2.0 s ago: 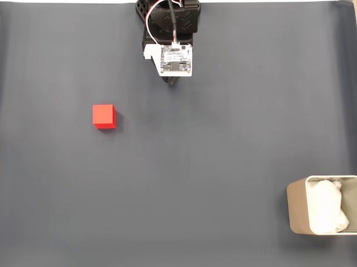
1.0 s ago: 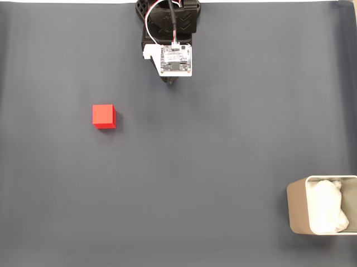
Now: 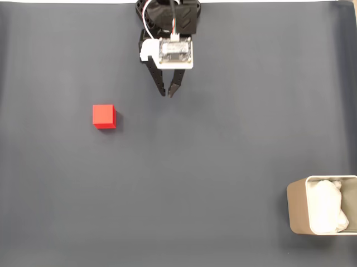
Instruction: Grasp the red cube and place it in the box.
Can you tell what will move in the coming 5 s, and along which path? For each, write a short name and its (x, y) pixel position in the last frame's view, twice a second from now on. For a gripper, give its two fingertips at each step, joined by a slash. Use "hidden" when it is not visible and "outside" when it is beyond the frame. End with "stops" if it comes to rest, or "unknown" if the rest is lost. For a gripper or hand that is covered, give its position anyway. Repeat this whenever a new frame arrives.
black robot gripper: (164, 96)/(170, 97) (166, 92)/(175, 93) (155, 92)/(163, 93) (128, 92)/(135, 96) (103, 85)/(121, 96) (88, 81)/(132, 104) (85, 94)/(133, 116) (82, 107)/(134, 129) (82, 110)/(133, 132) (82, 114)/(132, 135) (84, 116)/(134, 136)

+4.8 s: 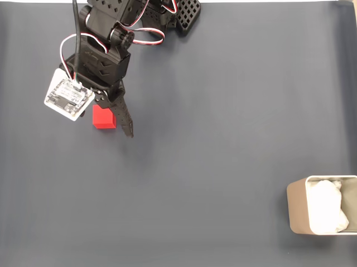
red cube: (104, 116) (106, 117) (108, 118) (112, 119) (113, 120) (112, 120) (110, 120) (113, 130) (149, 147) (211, 161) (279, 162)
black robot gripper: (81, 116)/(132, 137) (88, 117)/(138, 134) (95, 117)/(145, 130) (99, 119)/(151, 132) (101, 119)/(148, 131) (101, 119)/(131, 131) (100, 120)/(122, 130) (101, 129)/(125, 140) (135, 148)/(165, 154) (195, 166)/(228, 162) (264, 171)/(295, 158)

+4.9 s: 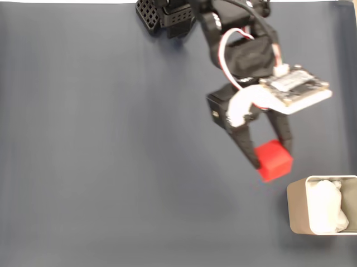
red cube: (273, 160) (302, 171) (332, 182) (349, 191) (347, 195) (345, 198) (344, 199) (342, 199) (315, 203) stops
black robot gripper: (258, 169)/(290, 156) (289, 181)/(316, 166) (320, 193)/(342, 175) (338, 202)/(356, 183) (336, 206)/(356, 187) (335, 209)/(356, 189) (335, 210)/(356, 188) (335, 211)/(356, 187) (339, 214)/(356, 172) (342, 215)/(356, 171) (342, 216)/(356, 188)

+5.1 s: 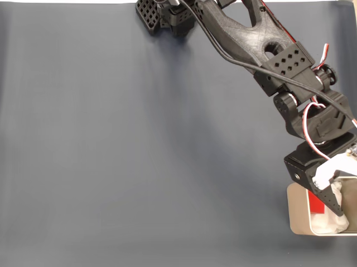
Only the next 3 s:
black robot gripper: (342, 216)/(356, 192) (244, 219)/(255, 212) (186, 163)/(194, 163) (170, 108)/(177, 109) (167, 89)/(173, 91) (166, 82)/(171, 84) (166, 82)/(171, 84)

